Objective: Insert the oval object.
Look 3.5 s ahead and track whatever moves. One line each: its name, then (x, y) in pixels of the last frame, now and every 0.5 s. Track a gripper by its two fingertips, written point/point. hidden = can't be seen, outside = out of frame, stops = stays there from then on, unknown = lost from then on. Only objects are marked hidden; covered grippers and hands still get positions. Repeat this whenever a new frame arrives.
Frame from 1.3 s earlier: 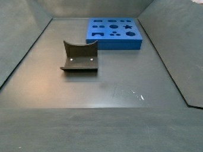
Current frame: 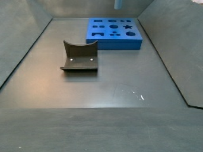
light blue oval peg: (118, 2) (115, 2) (113, 3) (114, 6) (114, 11) (114, 13) (113, 17) (113, 20)
robot gripper: outside outside outside outside (113, 9)/(115, 7) (112, 12)/(115, 10) (110, 18)/(114, 16) (110, 21)/(114, 19)

